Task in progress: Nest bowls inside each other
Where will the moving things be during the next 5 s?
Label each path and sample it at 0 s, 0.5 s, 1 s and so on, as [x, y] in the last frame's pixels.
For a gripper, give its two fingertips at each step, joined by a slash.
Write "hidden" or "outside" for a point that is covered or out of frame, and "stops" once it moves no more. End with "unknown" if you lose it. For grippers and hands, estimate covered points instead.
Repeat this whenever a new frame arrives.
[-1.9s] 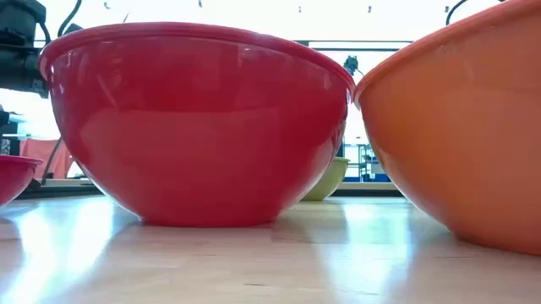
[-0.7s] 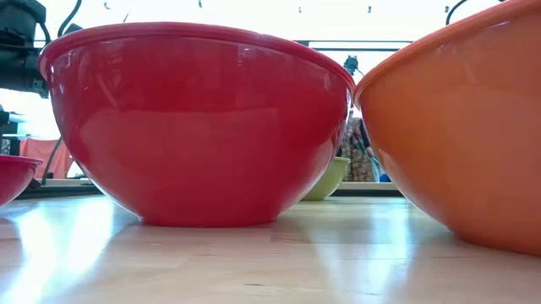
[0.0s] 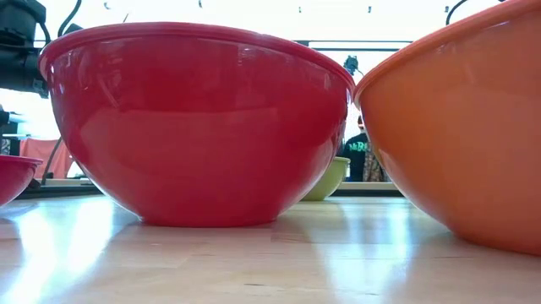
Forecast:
orange bowl: [526, 127] [526, 127] [526, 127] [526, 127] [526, 127] [526, 127] [526, 127] [525, 127] [524, 127] [523, 127] [512, 119]
left gripper: [127, 72]/[139, 79] [137, 65]/[149, 73] [148, 43]/[154, 48] [159, 21]/[158, 24] [167, 8]/[162, 9] [161, 33]/[163, 33] [155, 58]/[164, 58] [152, 68]/[165, 68] stops
right gripper: [410, 76]/[402, 83] [410, 76]/[402, 83] [400, 53]/[396, 58] [389, 30]/[391, 33] [385, 17]/[393, 19] [406, 45]/[421, 48] [427, 73]/[449, 77] [442, 90]/[464, 94] [452, 99]/[469, 102] [463, 108]/[474, 110] [464, 102]/[470, 104]

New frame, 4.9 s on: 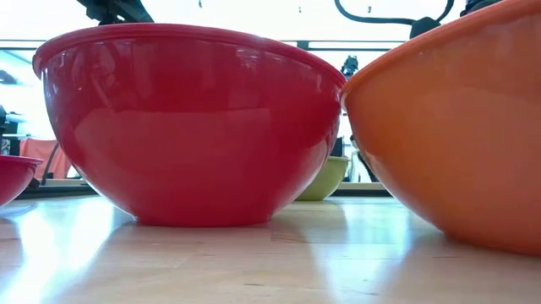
orange bowl: [513, 125] [507, 78] [494, 28] [314, 8] [196, 63] hidden hidden hidden hidden hidden hidden
right gripper: [463, 108]/[470, 110] [466, 63]/[473, 65] [465, 17]/[472, 19] [353, 34]/[359, 36] [262, 91]/[268, 92] [263, 119]/[269, 120] [263, 139]/[271, 141] [259, 129]/[275, 132] [266, 118]/[286, 122] [286, 123]/[304, 127] [322, 137]/[338, 140]

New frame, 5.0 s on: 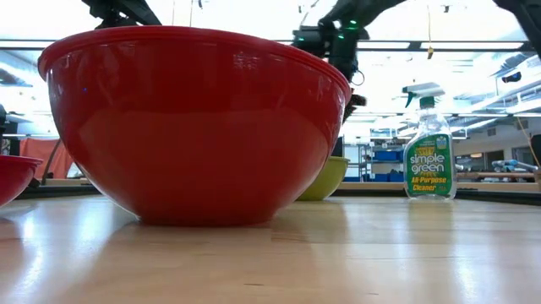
lime green bowl: [309, 177] [309, 177] [311, 177] [312, 177] [309, 176] [311, 174] [314, 158] [307, 124] [291, 82] [251, 54] hidden
right gripper: [321, 135]/[337, 139] [330, 162]/[343, 165] [332, 166]/[341, 167] [334, 169]/[339, 170] [330, 164]/[334, 164] [329, 158]/[333, 159] [332, 145]/[335, 146] [328, 118]/[332, 119] [319, 89]/[323, 90] [297, 68]/[301, 69] [274, 78]/[279, 79]

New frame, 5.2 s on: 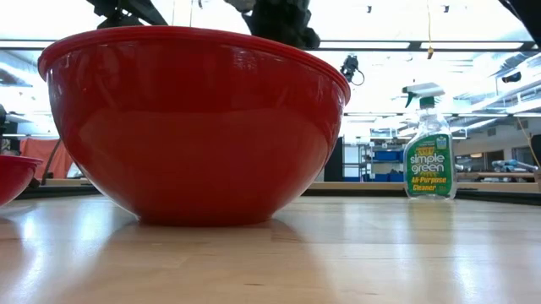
left gripper: [158, 68]/[182, 57] [158, 68]/[182, 57] [158, 68]/[182, 57] [158, 68]/[182, 57] [157, 70]/[181, 60] [152, 87]/[176, 79] [152, 133]/[176, 127] [161, 164]/[182, 159] [172, 171]/[178, 169] [173, 156]/[178, 155] [183, 57]/[188, 56]
right gripper: [266, 89]/[271, 90] [263, 102]/[272, 104] [261, 116]/[272, 118] [258, 129]/[272, 133] [255, 110]/[274, 116] [255, 97]/[273, 103] [264, 56]/[279, 61] [255, 47]/[272, 53] [254, 46]/[271, 52] [262, 53]/[277, 58] [315, 51]/[325, 55]

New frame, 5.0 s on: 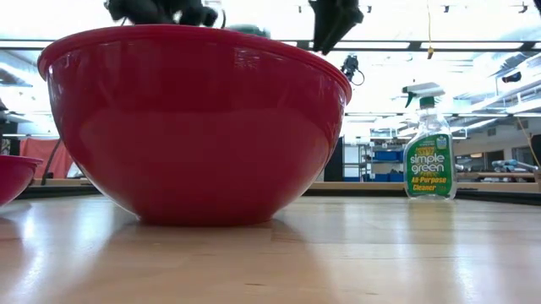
teal bowl: [223, 56] [228, 20] hidden hidden hidden hidden hidden hidden hidden hidden hidden
left gripper: [183, 57]/[188, 56] [172, 17]/[177, 14] [173, 47]/[183, 44] [174, 78]/[189, 75] [176, 108]/[194, 105] [118, 75]/[139, 69] [44, 94]/[65, 88] [0, 169]/[8, 167] [0, 177]/[6, 174] [0, 173]/[4, 171] [0, 177]/[3, 176]
right gripper: [315, 51]/[325, 55] [343, 70]/[350, 75] [339, 63]/[346, 70] [335, 56]/[341, 64] [330, 49]/[337, 59] [318, 51]/[328, 61] [306, 48]/[319, 60] stops

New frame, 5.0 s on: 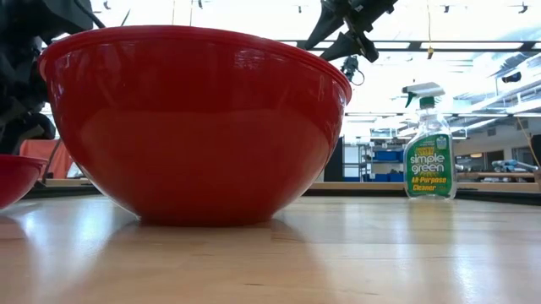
small pink bowl: [6, 182] [2, 179] [19, 115] [81, 33] [169, 35] hidden hidden hidden hidden hidden hidden
left gripper: [0, 177]/[3, 176] [0, 176]/[1, 175] [13, 109]/[18, 108] [83, 23]/[88, 23] [165, 38]/[171, 38] [189, 83]/[197, 83] [208, 114]/[219, 113] [211, 90]/[230, 86] [206, 70]/[231, 61] [169, 60]/[192, 47] [128, 55]/[150, 37]
right gripper: [303, 48]/[318, 60] [303, 48]/[317, 60] [303, 48]/[317, 60] [307, 50]/[322, 62] [323, 57]/[338, 68] [342, 46]/[354, 56] [359, 39]/[368, 48] [371, 42]/[380, 53] [385, 43]/[393, 57] [405, 37]/[411, 52] [423, 35]/[429, 52]

